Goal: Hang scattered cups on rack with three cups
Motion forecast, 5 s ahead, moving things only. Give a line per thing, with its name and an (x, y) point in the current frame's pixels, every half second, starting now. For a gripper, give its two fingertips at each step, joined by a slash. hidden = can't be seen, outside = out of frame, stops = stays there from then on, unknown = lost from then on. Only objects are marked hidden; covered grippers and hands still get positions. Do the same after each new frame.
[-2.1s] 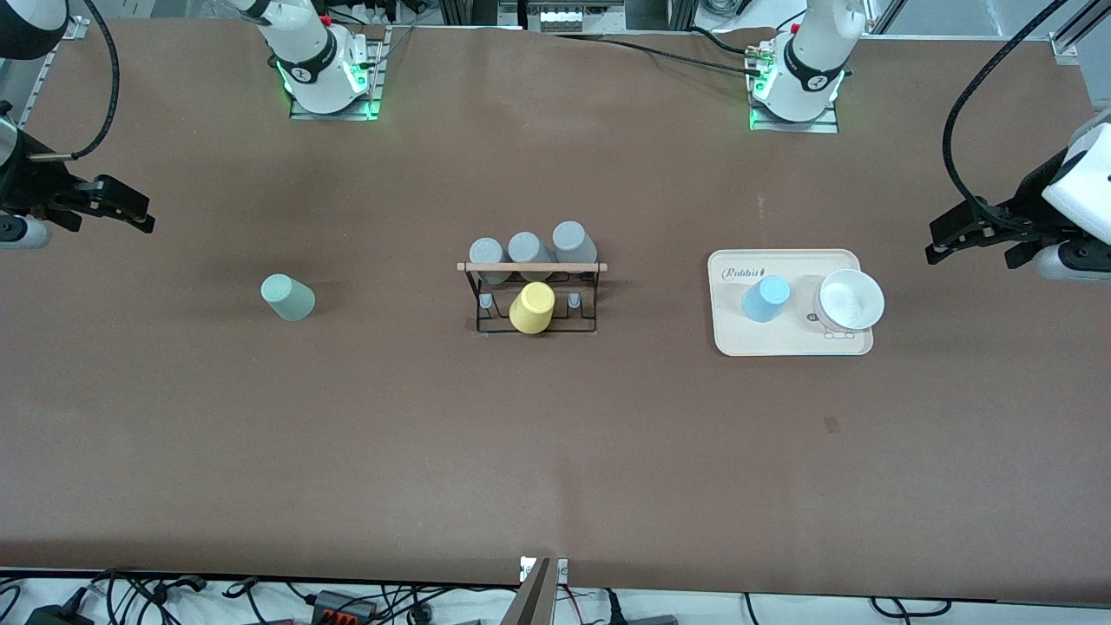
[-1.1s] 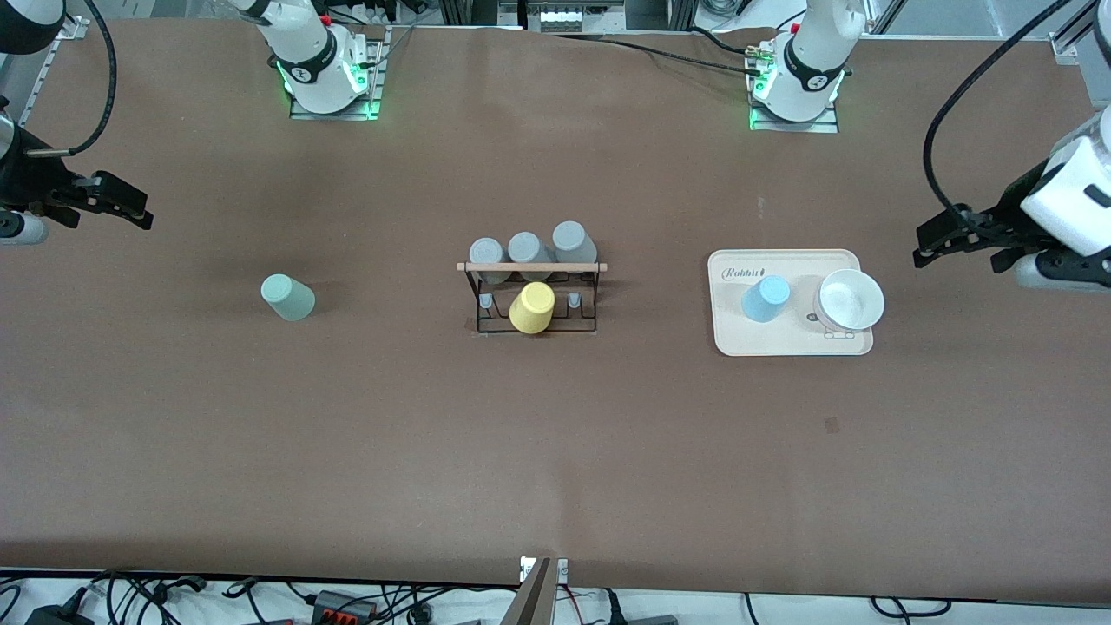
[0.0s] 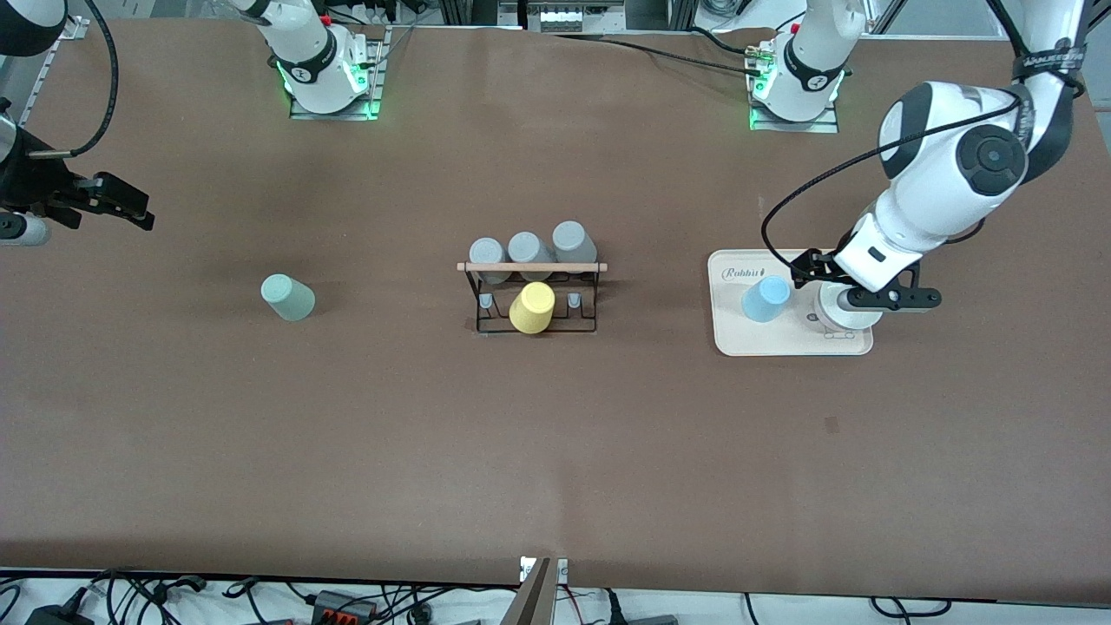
blue cup: (766, 299) (766, 299) (766, 299) (766, 299) (766, 299) (766, 299) (766, 299) (767, 299) (763, 297) (738, 278) (685, 281)
robot's left gripper: (797, 284)/(850, 284) (780, 280)/(829, 277) (768, 281)/(816, 278) (766, 283)/(813, 281) (758, 290)/(803, 287) (751, 293)/(794, 292) (751, 293)/(793, 292) (756, 294)/(786, 293) (754, 290)/(785, 288) (732, 262)/(770, 257) (664, 261)/(703, 261)

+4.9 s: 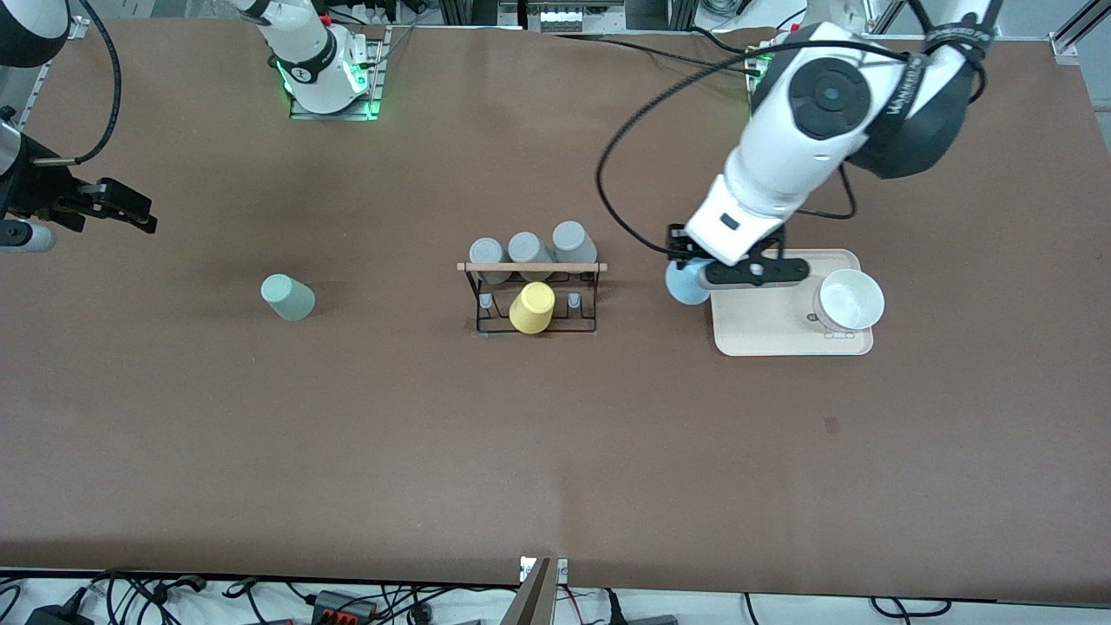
blue cup: (691, 279) (655, 286) (619, 292) (583, 299) (583, 302) (578, 300) (576, 300) (575, 303) stops
robot's left gripper: (679, 264)/(718, 262) (606, 259)/(645, 259) (591, 286)/(630, 286) (564, 280)/(602, 281) (566, 286)/(603, 287) (558, 282)/(595, 283) (555, 281)/(591, 282) (552, 283)/(596, 284) (549, 287)/(603, 288) (655, 328)/(716, 341) (852, 309)/(923, 326)
robot's right gripper: (84, 225)/(150, 227) (83, 226)/(150, 228) (80, 228)/(147, 231) (81, 231)/(147, 233) (80, 231)/(146, 233) (80, 231)/(146, 233) (82, 231)/(148, 233) (86, 233)/(151, 235) (86, 233)/(151, 235) (95, 245)/(159, 248) (142, 286)/(199, 288)

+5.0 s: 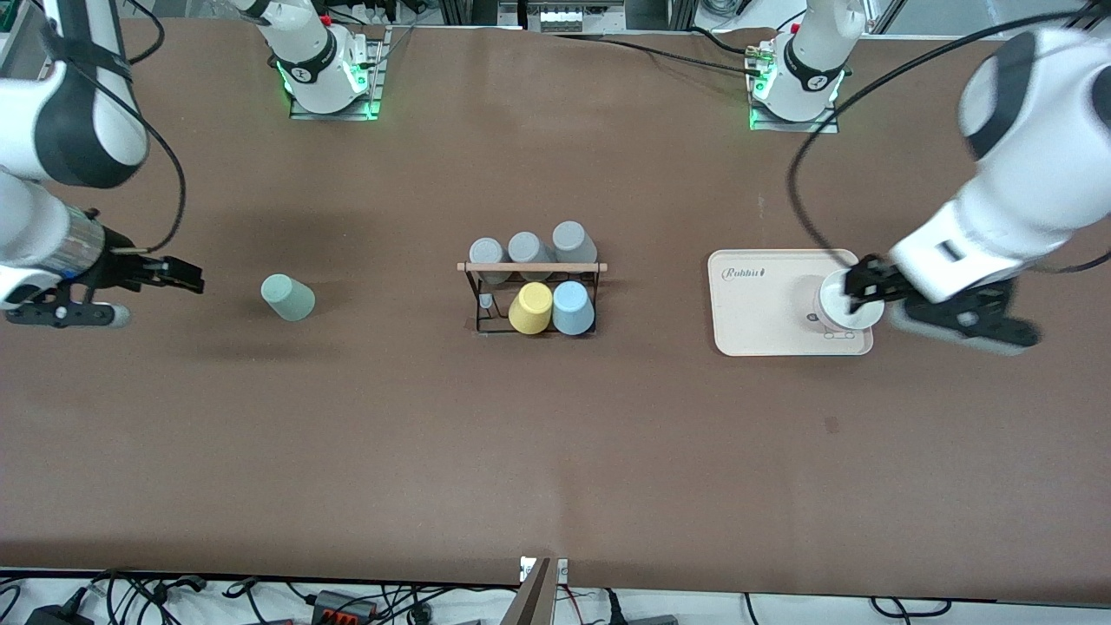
mint green cup: (288, 297) (288, 297) (288, 297) (288, 297) (288, 297) (282, 305) (275, 313) (318, 317) (402, 312) (457, 312) (476, 310)
robot's left gripper: (845, 311)/(915, 328) (981, 262)/(1063, 272) (989, 235)/(1072, 244) (987, 236)/(1068, 241) (984, 237)/(1063, 239) (977, 216)/(1057, 216) (969, 214)/(1049, 215) (954, 213)/(1034, 215) stops
robot's right gripper: (139, 284)/(197, 286) (197, 299)/(248, 299) (235, 302)/(283, 300) (249, 295)/(295, 293) (252, 293)/(298, 292) (262, 293)/(293, 293) (240, 308)/(275, 307) (285, 313)/(323, 308) (376, 305)/(415, 305) (433, 305)/(471, 301) (447, 302)/(485, 297)

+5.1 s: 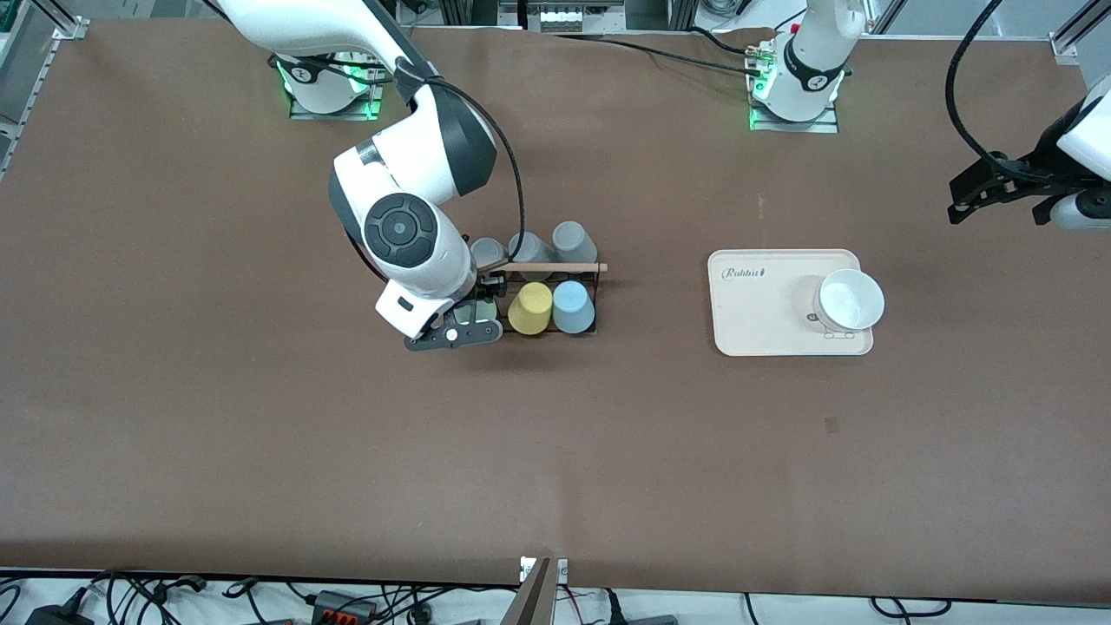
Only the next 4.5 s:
robot's right gripper: (448, 302)/(485, 297) (459, 296)/(496, 291) (462, 298)/(497, 293) (463, 305)/(498, 300) (454, 310)/(505, 304) (372, 323)/(430, 324) (198, 341)/(258, 349) (76, 324)/(144, 329) (39, 300)/(111, 302) (72, 261)/(140, 262)

